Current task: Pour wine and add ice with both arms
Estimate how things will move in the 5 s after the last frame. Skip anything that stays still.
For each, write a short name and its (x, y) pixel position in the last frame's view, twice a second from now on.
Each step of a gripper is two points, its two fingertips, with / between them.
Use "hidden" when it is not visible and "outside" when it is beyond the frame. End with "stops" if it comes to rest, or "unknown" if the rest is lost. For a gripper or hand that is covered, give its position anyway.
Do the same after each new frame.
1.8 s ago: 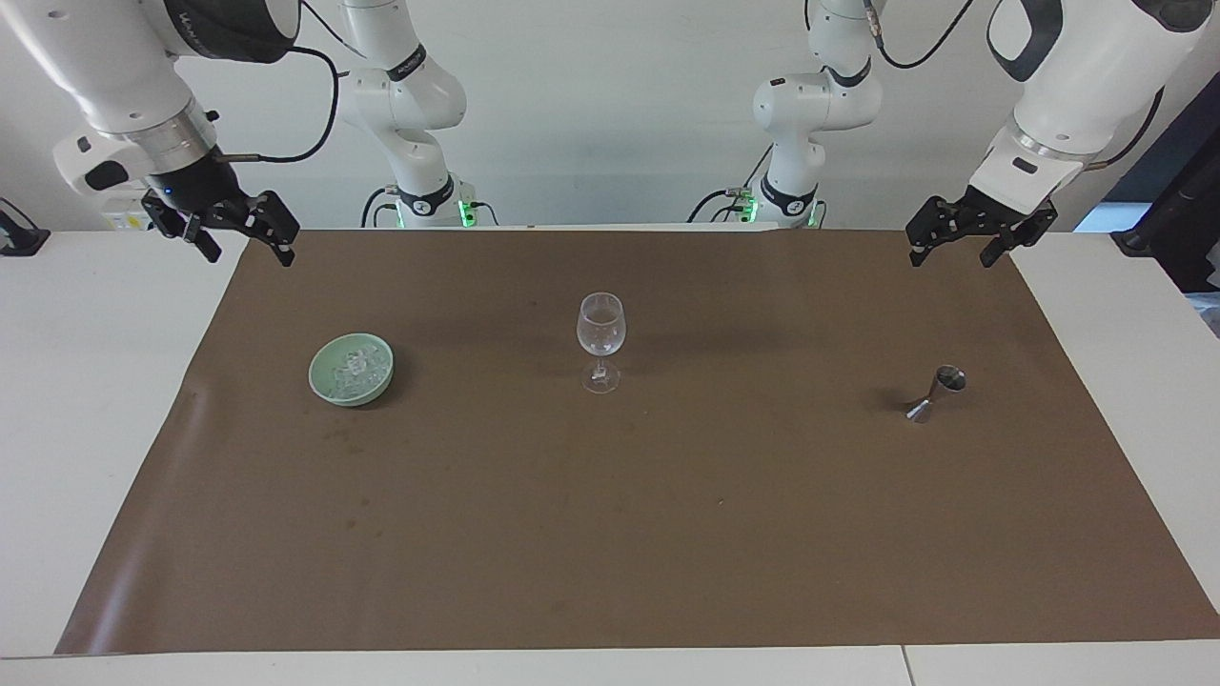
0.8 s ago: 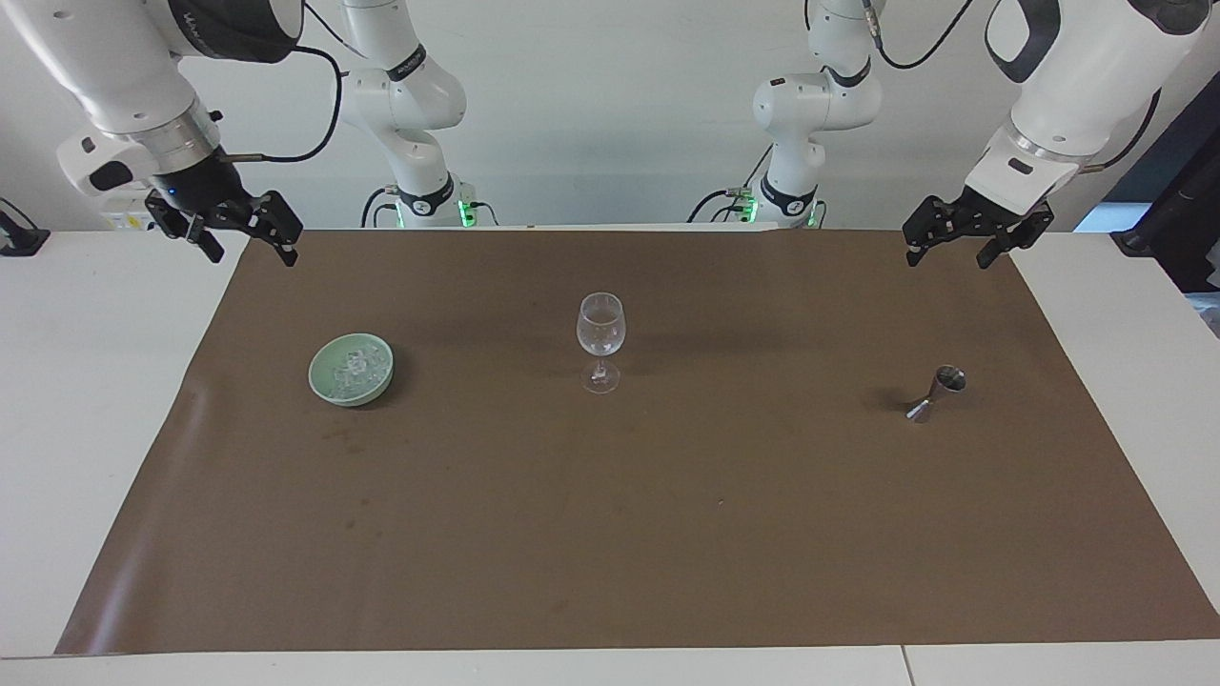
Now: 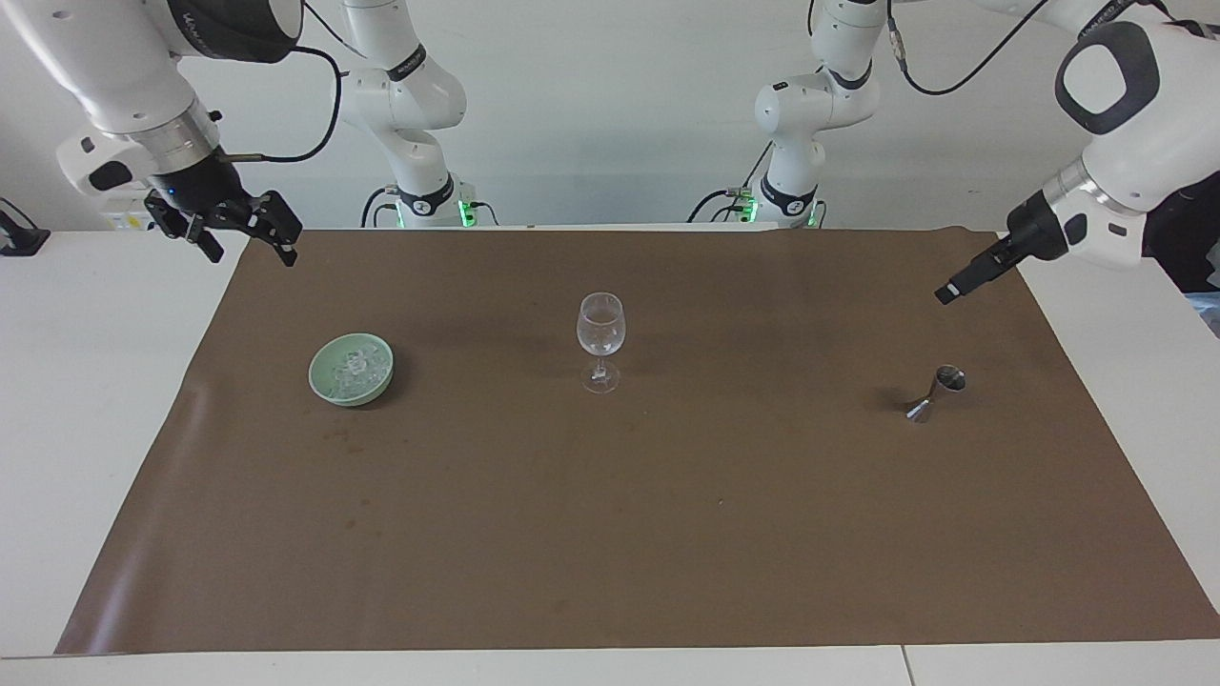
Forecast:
metal jigger: (936, 394) (936, 394) (936, 394) (936, 394) (936, 394) (936, 394) (936, 394) (936, 394) (931, 391) (921, 357) (828, 308)
robot's left gripper: (944, 298)/(977, 274) (998, 384)/(990, 339) (1010, 411)/(989, 363) (1000, 431)/(970, 384) (972, 421)/(941, 378) (959, 424)/(924, 384) (947, 421)/(916, 386) (942, 418)/(918, 390) (929, 407)/(921, 397) (920, 370)/(912, 360) (821, 323)/(818, 312)
robot's right gripper: (220, 258)/(289, 261) (220, 258)/(289, 262) (220, 258)/(289, 262) (220, 258)/(289, 262) (220, 258)/(289, 262) (220, 258)/(289, 262) (220, 258)/(289, 262) (222, 258)/(290, 261) (234, 254)/(301, 257) (248, 269)/(313, 270) (279, 302)/(339, 296)

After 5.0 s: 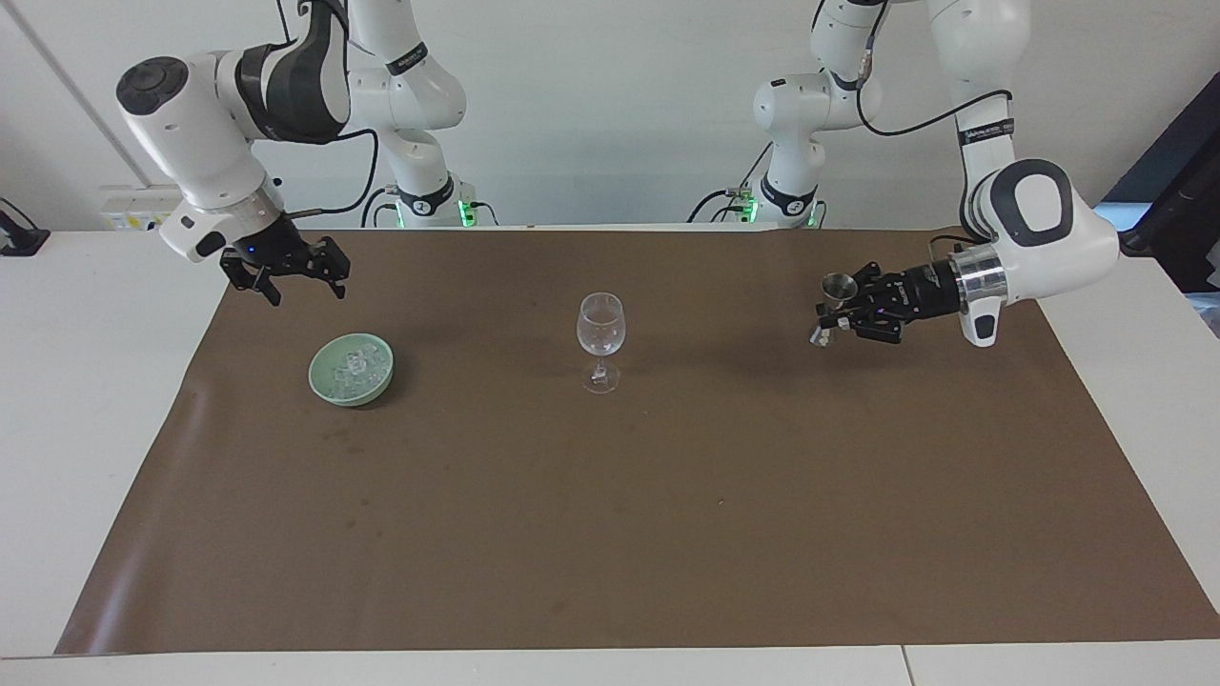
metal jigger: (831, 309) (735, 295) (678, 297) (651, 299) (649, 303) (652, 309) (650, 307) (647, 303) (648, 304) (652, 308) (697, 322)
robot's left gripper: (824, 325)/(821, 314) (728, 310)/(726, 298) (668, 320)/(666, 308) (652, 316)/(651, 306) (652, 320)/(651, 310) (651, 322)/(651, 312) (651, 322)/(652, 314) (649, 318)/(652, 311) (644, 314)/(647, 307) (654, 323)/(655, 315) (688, 340)/(688, 330)
robot's right gripper: (278, 301)/(339, 295) (303, 341)/(349, 332) (323, 369)/(363, 361) (339, 370)/(369, 363) (339, 368)/(366, 362) (338, 367)/(364, 361) (340, 366)/(365, 361) (341, 366)/(366, 360) (342, 366)/(364, 362) (346, 366)/(361, 363) (337, 366)/(353, 362)

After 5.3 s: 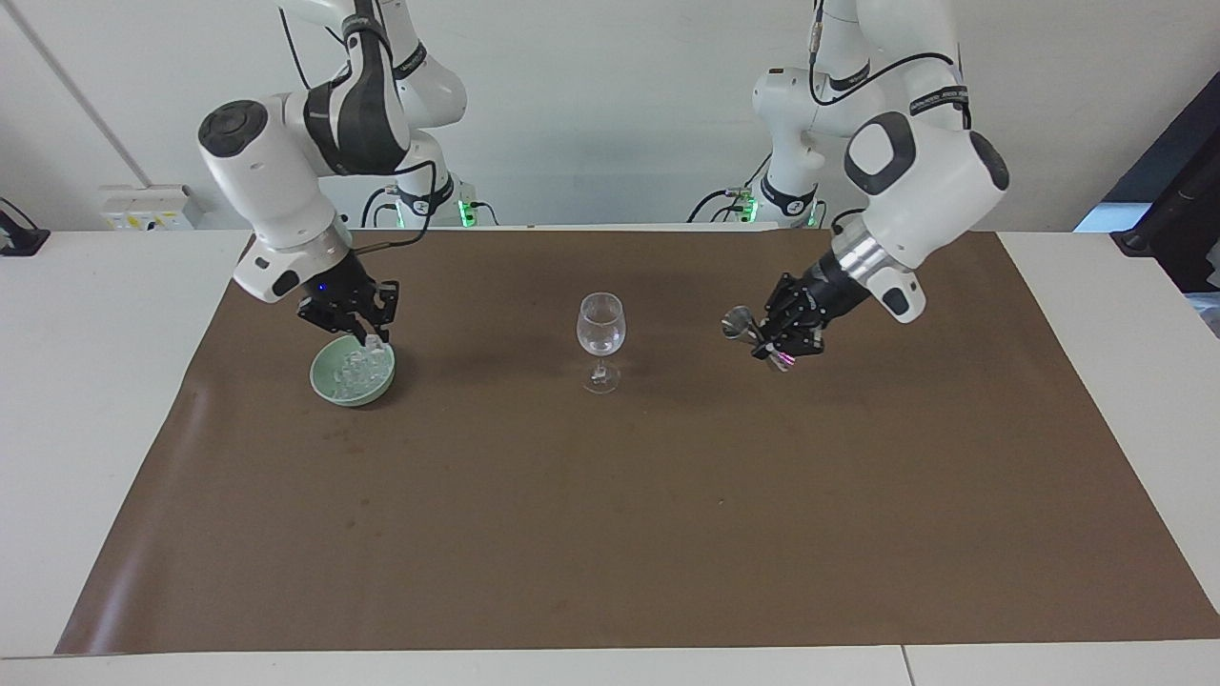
metal jigger: (759, 339) (862, 367) (900, 394) (915, 402) stops
clear ice cube: (374, 343) (553, 284) (600, 297) (601, 300) (600, 299) (600, 317) (600, 337) stops
robot's left gripper: (759, 356)/(756, 345) (857, 384)/(851, 374) (901, 415)/(893, 405) (909, 418)/(900, 408) (924, 415)/(908, 396) (950, 406)/(924, 363) (986, 380)/(981, 340) (981, 338)/(1004, 313) (956, 310)/(1004, 297) (929, 283)/(989, 277) (919, 247)/(980, 244)
robot's right gripper: (369, 342)/(386, 339) (542, 282)/(560, 281) (604, 300)/(621, 300) (594, 301)/(610, 301) (595, 295)/(612, 295) (587, 293)/(616, 294) (511, 277)/(563, 279) (351, 277)/(412, 279) (252, 258)/(316, 262) (208, 236)/(278, 236) (215, 237)/(285, 237)

